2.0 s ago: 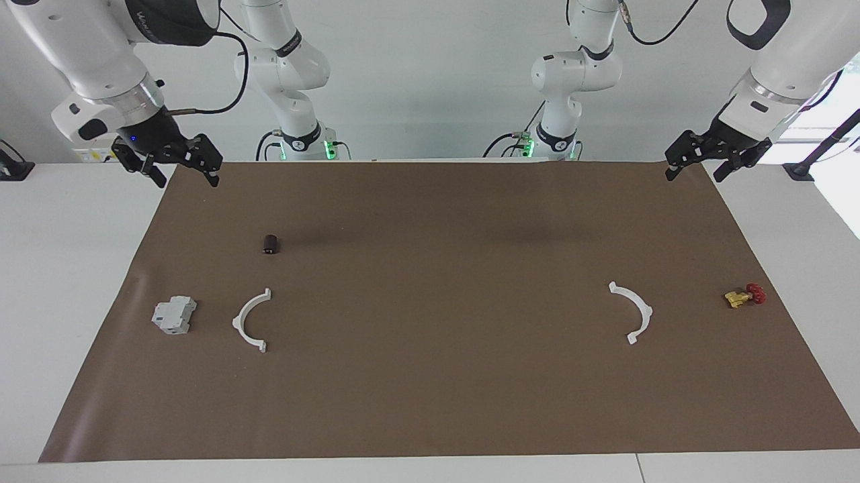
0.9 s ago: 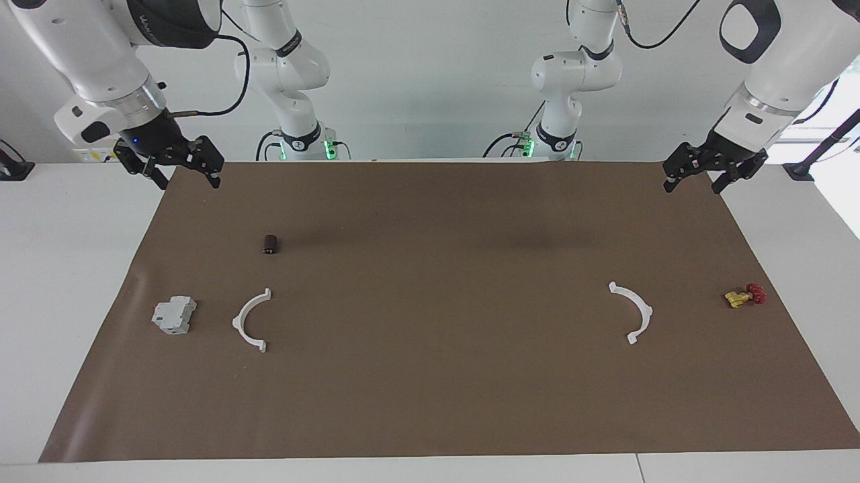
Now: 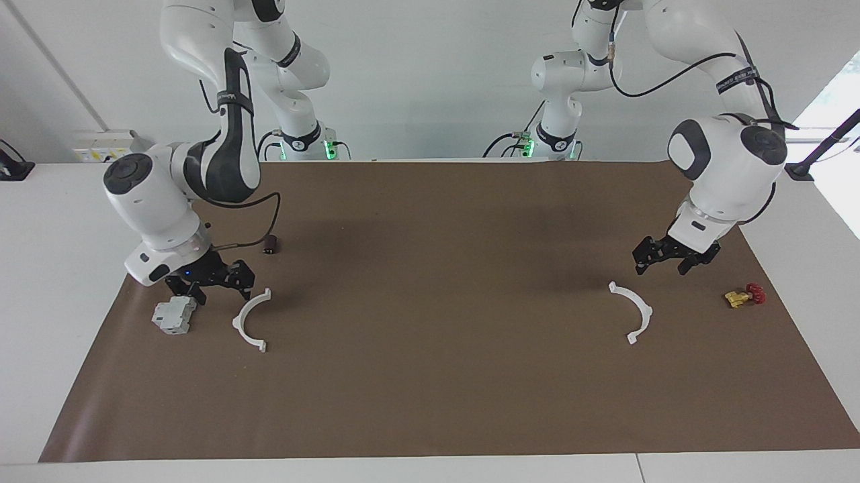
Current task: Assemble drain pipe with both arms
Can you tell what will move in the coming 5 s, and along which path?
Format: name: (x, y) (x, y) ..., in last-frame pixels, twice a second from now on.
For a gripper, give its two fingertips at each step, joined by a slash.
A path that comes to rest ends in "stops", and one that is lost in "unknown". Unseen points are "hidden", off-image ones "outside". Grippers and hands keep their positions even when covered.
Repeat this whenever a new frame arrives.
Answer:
white half-ring pipe clamp: (249, 319) (249, 319) (249, 319) (250, 318) (261, 312) (301, 301) (338, 294) (408, 288) (448, 290) stops
white half-ring pipe clamp: (636, 311) (636, 311) (636, 310) (637, 309) (640, 309) (650, 298) (658, 287) (658, 286) (658, 286) (658, 286) (650, 286)
robot's left gripper: (642, 273)/(681, 273) (630, 298)/(666, 298) (633, 309)/(669, 308) (640, 311)/(658, 311) (646, 312)/(654, 312) (659, 301)/(667, 301) (668, 289)/(676, 288) stops
robot's right gripper: (204, 302)/(245, 297) (220, 323)/(246, 318) (226, 326)/(246, 322) (231, 325)/(246, 322) (239, 322)/(248, 320) (291, 305)/(300, 303) (315, 299)/(324, 298) (386, 289)/(394, 289) (431, 295)/(439, 294) (432, 298)/(440, 297) (429, 301)/(448, 298)

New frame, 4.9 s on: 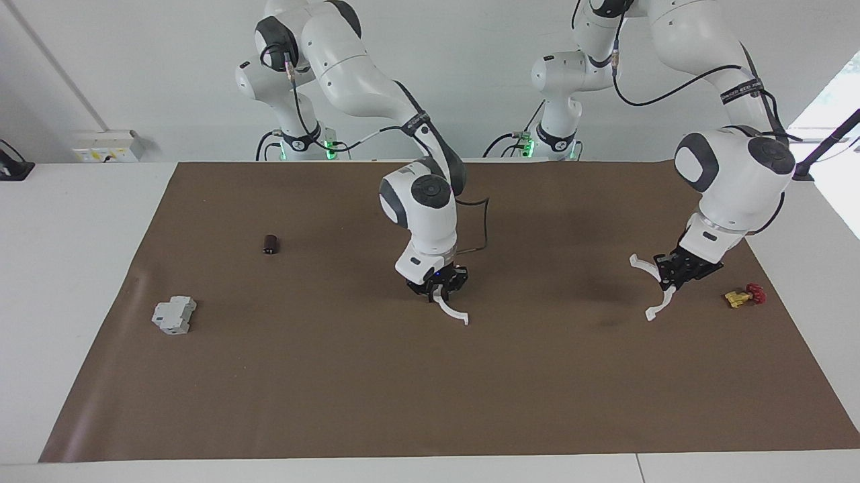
white half-ring pipe clamp: (657, 286) (615, 290) (548, 287) (496, 294) (480, 299) stops
robot's left gripper: (666, 288)/(675, 288) (637, 291)/(646, 290) (553, 286)/(562, 285) (493, 296)/(501, 295) (486, 300)/(494, 299) (487, 299)/(494, 298) (488, 295)/(496, 294) (487, 295)/(495, 294) (487, 296)/(494, 295) (486, 296)/(494, 295) (474, 294)/(499, 291)
robot's right gripper: (430, 300)/(444, 299) (384, 282)/(425, 281) (227, 206)/(274, 212) (191, 175)/(237, 179) (196, 179)/(242, 182) (193, 183)/(239, 185) stops

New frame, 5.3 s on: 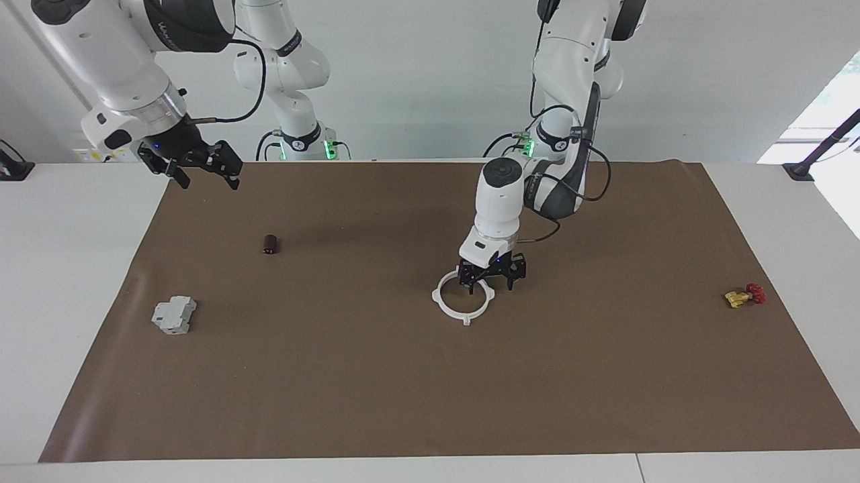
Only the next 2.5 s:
robot's left gripper: (472, 293)/(508, 289) (534, 279)/(570, 268) (593, 251)/(630, 244) (661, 207)/(703, 201) (680, 197)/(723, 192) (674, 197)/(717, 192)

